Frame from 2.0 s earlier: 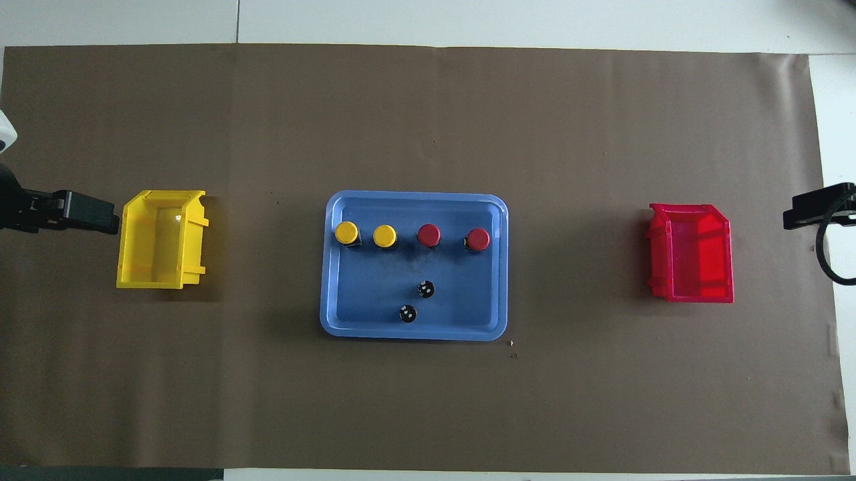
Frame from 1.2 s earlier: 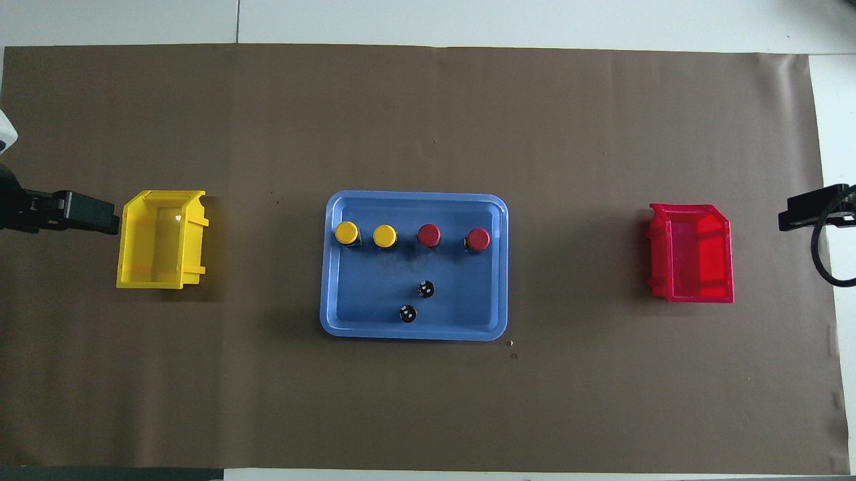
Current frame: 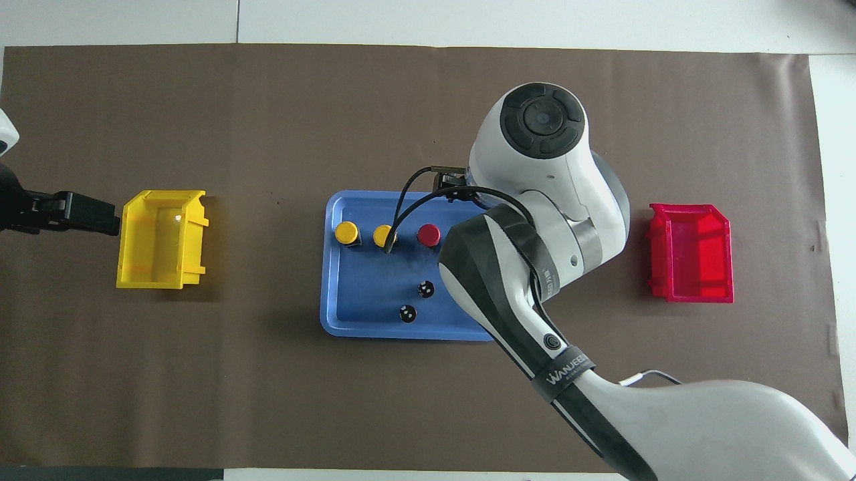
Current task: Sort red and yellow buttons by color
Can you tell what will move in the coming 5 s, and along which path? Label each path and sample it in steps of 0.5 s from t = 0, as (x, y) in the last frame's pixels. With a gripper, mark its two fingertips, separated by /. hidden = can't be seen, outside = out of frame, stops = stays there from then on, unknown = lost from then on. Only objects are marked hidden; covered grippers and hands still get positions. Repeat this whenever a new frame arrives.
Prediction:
red push button: hidden (477, 239) hidden hidden hidden (532, 194) (684, 226) (707, 256) (693, 266) stops
yellow push button: (348, 234) (348, 234) (348, 234) (348, 234) (348, 234) (348, 234) (348, 234) (348, 234) (348, 234) (336, 232) (265, 225)
robot's left gripper: (110, 225)/(35, 225) (113, 229)/(38, 230) (106, 238)/(32, 241) (108, 238)/(35, 241) (110, 239)/(37, 242) (146, 219)/(77, 225) (306, 209)/(252, 221) (354, 221)/(308, 232) (365, 230)/(325, 239) (357, 224)/(337, 230) (281, 218)/(257, 222)
robot's right gripper: (512, 203)/(459, 196) (509, 228)/(467, 224) (505, 242)/(468, 238) (503, 242)/(465, 240) (498, 236)/(469, 235) (557, 191)/(532, 191) (721, 215)/(695, 220) (735, 241)/(712, 246) (714, 254)/(692, 258) (714, 261)/(693, 266) (712, 262)/(689, 267)

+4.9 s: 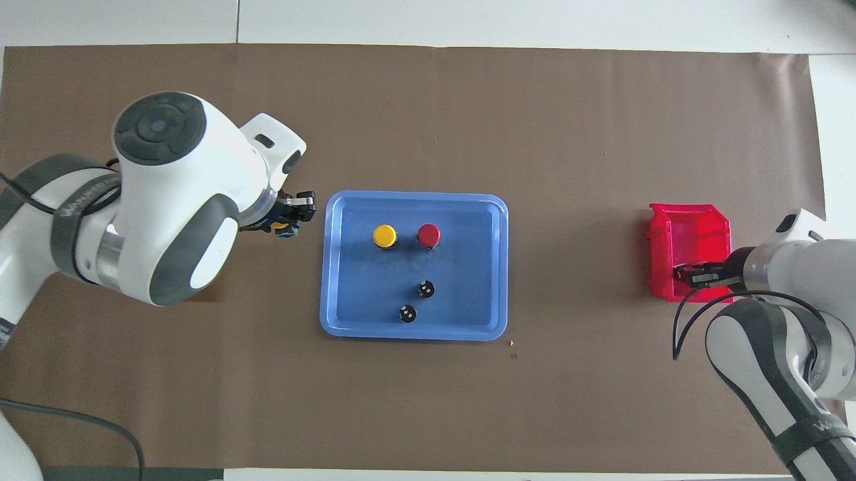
red push button: (428, 237) (428, 237) (428, 237) (428, 237) (428, 237) hidden hidden (535, 194) (691, 216) (704, 229) (695, 232)
yellow push button: (281, 226) (138, 224) (151, 252) (159, 255) (159, 255) (159, 255) (159, 255) (159, 255) hidden (159, 255) (159, 255)
robot's left gripper: (301, 220)/(277, 225) (139, 219)/(114, 220) (152, 251)/(129, 252) (167, 257)/(145, 258) (172, 255)/(141, 256) (154, 240)/(108, 241) (67, 217)/outside (142, 198)/(74, 198) (367, 206)/(315, 217) (406, 223)/(357, 232) (393, 228)/(363, 234)
robot's right gripper: (711, 262)/(690, 266) (739, 239)/(701, 247) (591, 194)/(545, 194) (477, 208)/(433, 204) (460, 220)/(419, 218) (455, 230)/(416, 229) (447, 234)/(423, 233) (517, 198)/(493, 198) (733, 203)/(707, 209) (732, 222)/(709, 227) (717, 225)/(695, 230)

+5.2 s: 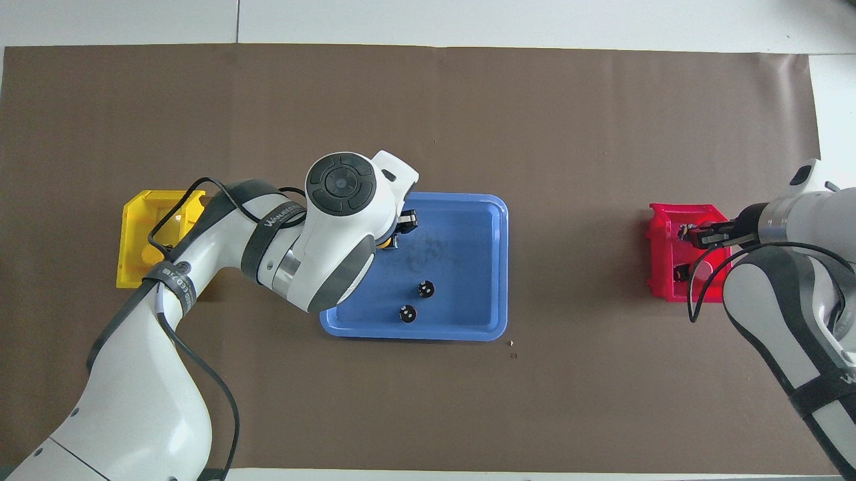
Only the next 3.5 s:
yellow push button: (385, 237) (313, 217) (189, 193) (147, 199) (154, 211) (162, 219) stops
robot's left gripper: (389, 230)/(367, 234) (351, 216)/(328, 220) (161, 178)/(135, 182) (147, 192)/(123, 195) (156, 204)/(134, 207) (168, 213)/(146, 216) (170, 213)/(142, 216) (156, 203)/(119, 205)
robot's right gripper: (716, 224)/(695, 230) (711, 226)/(687, 232) (756, 217)/(705, 229) (849, 237)/(781, 244) outside/(815, 221) outside/(810, 217) stops

